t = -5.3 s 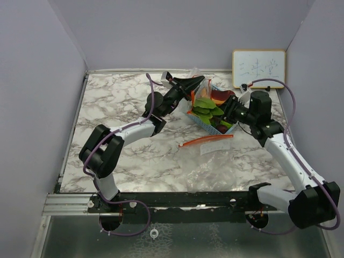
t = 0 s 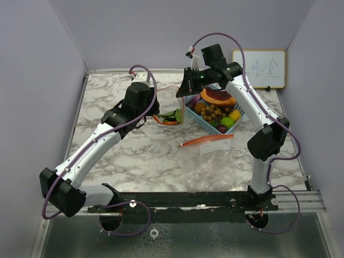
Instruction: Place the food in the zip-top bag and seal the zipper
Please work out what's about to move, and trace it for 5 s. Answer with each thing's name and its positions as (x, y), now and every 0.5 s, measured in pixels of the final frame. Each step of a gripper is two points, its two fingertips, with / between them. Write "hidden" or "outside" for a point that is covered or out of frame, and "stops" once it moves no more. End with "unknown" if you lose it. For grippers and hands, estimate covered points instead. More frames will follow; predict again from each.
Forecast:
green leafy vegetable: (170, 116) (171, 117) (171, 117) (172, 118) (172, 119) (172, 119) (173, 120) (173, 121) stops
robot's left gripper: (151, 105)/(159, 104) (156, 107)/(156, 107) (162, 103)/(162, 103) (165, 103)/(165, 103) (166, 102)/(166, 102) (168, 102)/(168, 102) (169, 95)/(169, 95) (170, 92)/(170, 92) (166, 94)/(166, 94) (170, 97)/(170, 97) (175, 96)/(175, 96)
robot's right gripper: (176, 96)/(177, 96) (177, 97)/(177, 97) (189, 99)/(195, 99) (185, 89)/(192, 87) (171, 115)/(177, 113) (163, 120)/(170, 119) (167, 126)/(173, 125) (170, 119)/(170, 119) (175, 99)/(176, 99) (178, 106)/(179, 106) (173, 110)/(177, 109)

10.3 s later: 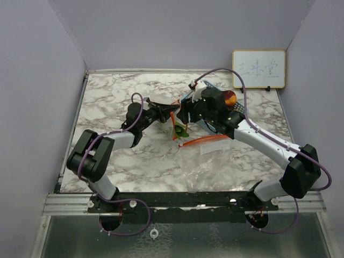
clear zip-top bag with orange zipper: (171, 120) (176, 125) (173, 124) (175, 123) (174, 122) (169, 119) (165, 114) (162, 111) (161, 108) (162, 101) (166, 100)
green leafy vegetable: (179, 130) (180, 130) (173, 127) (173, 127) (172, 127) (169, 125) (167, 124) (168, 126) (166, 120) (160, 103) (163, 101)
robot's left gripper: (179, 105)/(179, 105) (183, 110)/(180, 97) (155, 112)/(156, 107) (150, 123)/(151, 120) (148, 120)/(150, 116) (148, 116)/(149, 112) (149, 117)/(150, 112) (152, 116)/(154, 111) (155, 116)/(155, 116) (159, 110)/(159, 110) (170, 113)/(168, 109)
robot's right gripper: (177, 115)/(187, 110) (175, 123)/(183, 119) (184, 128)/(194, 122) (197, 135)/(204, 132) (192, 138)/(198, 136) (178, 127)/(184, 125) (163, 125)/(173, 121) (157, 123)/(167, 119) (166, 122)/(168, 122) (159, 99)/(160, 98) (155, 101)/(155, 100)

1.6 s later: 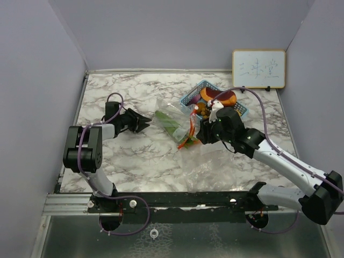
clear zip-top bag with orange zipper: (175, 123) (174, 121) (169, 118) (164, 114) (161, 111) (161, 107) (163, 100) (167, 100) (174, 99) (176, 101) (176, 105)
green leafy vegetable: (173, 127) (171, 127) (168, 125) (167, 124) (168, 126) (166, 118) (159, 100) (164, 100) (173, 97) (177, 100) (178, 108)
robot's left gripper: (150, 124)/(151, 120) (148, 119)/(149, 115) (148, 116)/(149, 112) (149, 117)/(151, 112) (152, 116)/(154, 112) (155, 117)/(155, 117) (161, 109)/(161, 109) (170, 115)/(168, 108) (150, 107)/(143, 93) (160, 87)/(163, 78) (161, 105)/(168, 99)
robot's right gripper: (197, 135)/(204, 132) (191, 136)/(197, 134) (176, 126)/(182, 124) (161, 126)/(173, 120) (160, 123)/(166, 120) (166, 119)/(168, 119) (156, 97)/(157, 97) (155, 100)/(156, 99) (166, 95)/(168, 94) (177, 101)/(179, 100) (176, 105)/(177, 104)

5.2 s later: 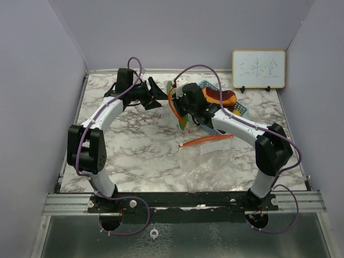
clear zip-top bag with orange zipper: (176, 106) (176, 106) (176, 106) (177, 106) (177, 106) (180, 113) (183, 122) (168, 118) (158, 107) (154, 112) (151, 117)
green leafy vegetable: (179, 111) (179, 111) (179, 112) (179, 112) (179, 113) (182, 118) (185, 123) (169, 120) (160, 113) (152, 116) (148, 118)
robot's left gripper: (163, 104)/(169, 98) (157, 96)/(160, 89) (166, 92)/(168, 86) (168, 98)/(171, 91) (172, 96)/(172, 96) (161, 94)/(161, 94) (166, 101)/(166, 101) (163, 99)/(163, 99) (157, 90)/(157, 90) (147, 107)/(147, 107) (150, 106)/(150, 106)
robot's right gripper: (174, 107)/(176, 106) (174, 107)/(175, 106) (170, 105)/(172, 104) (170, 107)/(172, 106) (170, 106)/(172, 105) (168, 110)/(180, 103) (174, 100)/(190, 96) (167, 84)/(178, 83) (189, 68)/(205, 71) (222, 96)/(238, 102) (223, 98)/(237, 102)

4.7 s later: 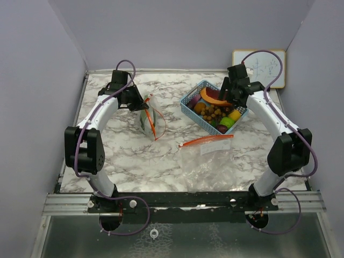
clear zip-top bag with orange zipper: (151, 118) (152, 116) (152, 114) (152, 114) (152, 114) (154, 112) (156, 107) (161, 102) (166, 108) stops
green leafy vegetable: (148, 119) (148, 118) (149, 117) (149, 117) (149, 117) (150, 117) (152, 114) (161, 112) (165, 120) (164, 120) (162, 120)
orange and dark red papaya slice: (218, 97) (215, 91) (211, 83) (179, 111) (177, 117) (168, 113) (160, 104) (160, 97) (167, 108) (170, 110) (169, 111)
robot's left gripper: (148, 107)/(148, 107) (150, 106)/(150, 106) (151, 102)/(151, 102) (152, 99)/(152, 99) (153, 100)/(153, 100) (154, 97)/(154, 97) (159, 91)/(159, 91) (161, 89)/(161, 89) (162, 91)/(162, 91) stops
robot's right gripper: (223, 99)/(239, 103) (223, 97)/(227, 98) (221, 88)/(223, 88) (189, 115)/(190, 115) (189, 115)/(191, 115) (189, 110)/(191, 109) (164, 107)/(167, 106) (161, 92)/(166, 92) (167, 97)/(182, 94) (198, 85)/(212, 87) (189, 98)/(201, 100)

